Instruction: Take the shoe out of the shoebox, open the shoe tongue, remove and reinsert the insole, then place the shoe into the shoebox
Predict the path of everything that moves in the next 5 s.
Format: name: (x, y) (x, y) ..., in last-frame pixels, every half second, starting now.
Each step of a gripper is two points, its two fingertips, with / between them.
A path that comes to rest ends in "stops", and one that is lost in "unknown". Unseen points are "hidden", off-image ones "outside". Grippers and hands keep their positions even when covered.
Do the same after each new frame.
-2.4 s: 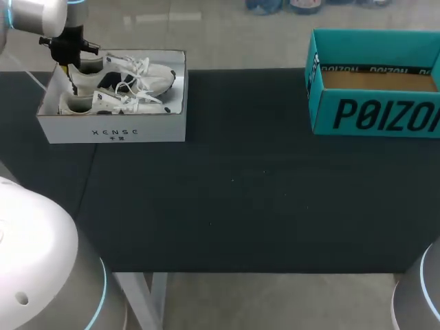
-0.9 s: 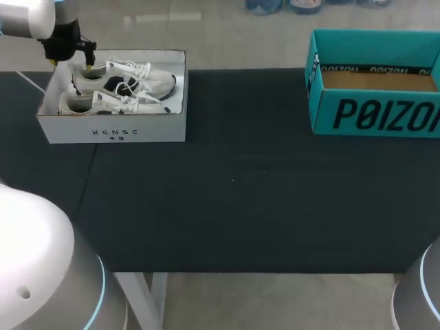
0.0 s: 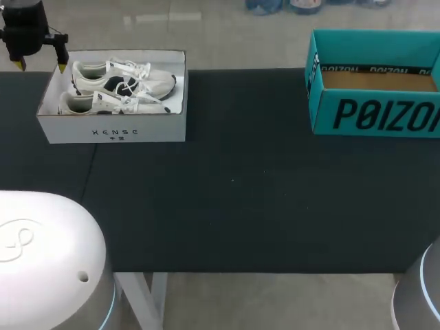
white sneaker with black logo: (113, 110) (113, 110) (113, 110) (113, 110) (113, 110) (113, 109) (113, 106) (110, 99) (106, 76) (102, 47) (122, 53)
robot's left gripper: (60, 70)/(25, 68) (63, 95)/(30, 95) (71, 99)/(39, 101) (77, 101)/(46, 103) (77, 104)/(52, 106) (73, 107)/(59, 108) (66, 107)/(62, 107) (62, 102)/(58, 102) (54, 75)/(50, 75) (43, 36)/(39, 36) (40, 27)/(35, 27)

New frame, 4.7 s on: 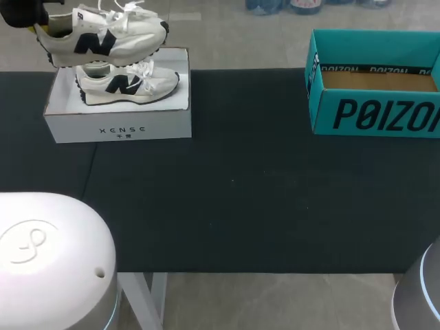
white sneaker with black logo: (101, 38) (136, 63) (170, 88) (209, 116) (254, 144) (276, 165) (279, 170) (274, 171) (271, 181) (271, 188) (271, 191)
robot's left gripper: (41, 30)/(37, 30) (39, 27)/(35, 27) (79, 54)/(75, 54) (151, 103)/(147, 103) (198, 127)/(194, 127) (226, 152)/(222, 152) (226, 158)/(222, 158) (221, 160)/(218, 159) (217, 167)/(213, 167) (220, 176)/(212, 174) (231, 169)/(198, 167)

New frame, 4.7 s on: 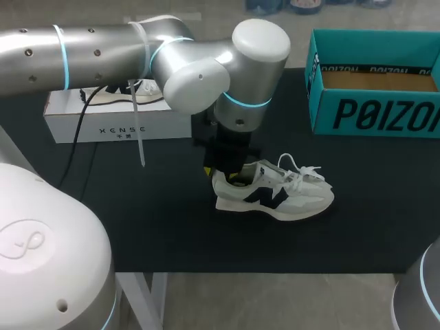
robot's left gripper: (227, 175)/(210, 172) (223, 162)/(187, 164) (177, 176)/(139, 186) (156, 178)/(120, 193) (154, 177)/(121, 198) (139, 176)/(114, 206) (139, 174)/(125, 209) (143, 179)/(139, 211) (170, 177)/(164, 209) (189, 176)/(186, 206) (210, 178)/(206, 206)

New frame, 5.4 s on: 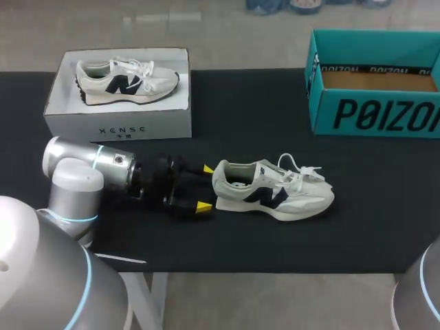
robot's left gripper: (216, 179)/(211, 206) (220, 181)/(216, 208) (221, 180)/(217, 208) (218, 180)/(214, 208) (222, 179)/(218, 206) (222, 183)/(220, 204) (222, 183)/(220, 204) (222, 183)/(220, 204) (222, 183)/(220, 204) (227, 179)/(224, 207) (230, 182)/(227, 205)

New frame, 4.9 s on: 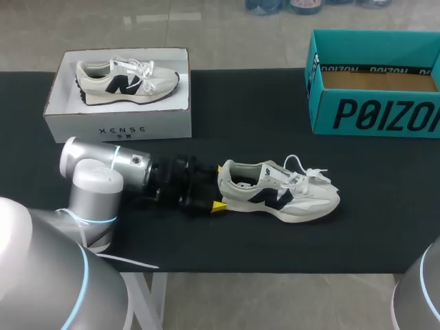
robot's right gripper: outside outside outside outside outside/(431, 159) (401, 153)/(362, 155) (388, 154)/(346, 159) (391, 158)/(349, 155) (374, 154)/(337, 135) (365, 154)/(331, 131) (363, 155)/(331, 130)

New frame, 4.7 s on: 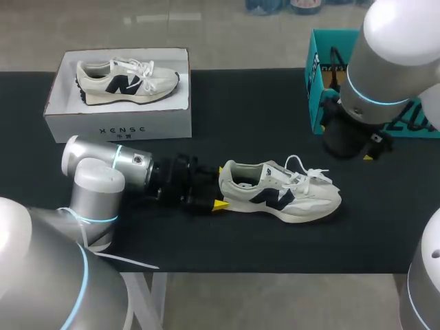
robot's right gripper: (365, 154)/(332, 131) (364, 153)/(337, 124) (352, 158)/(342, 122) (341, 163)/(343, 129) (338, 164)/(359, 135) (332, 169)/(362, 147) (304, 174)/(341, 162) (279, 180)/(319, 175) (262, 171)/(300, 169) (252, 174)/(288, 171) (251, 176)/(287, 174)

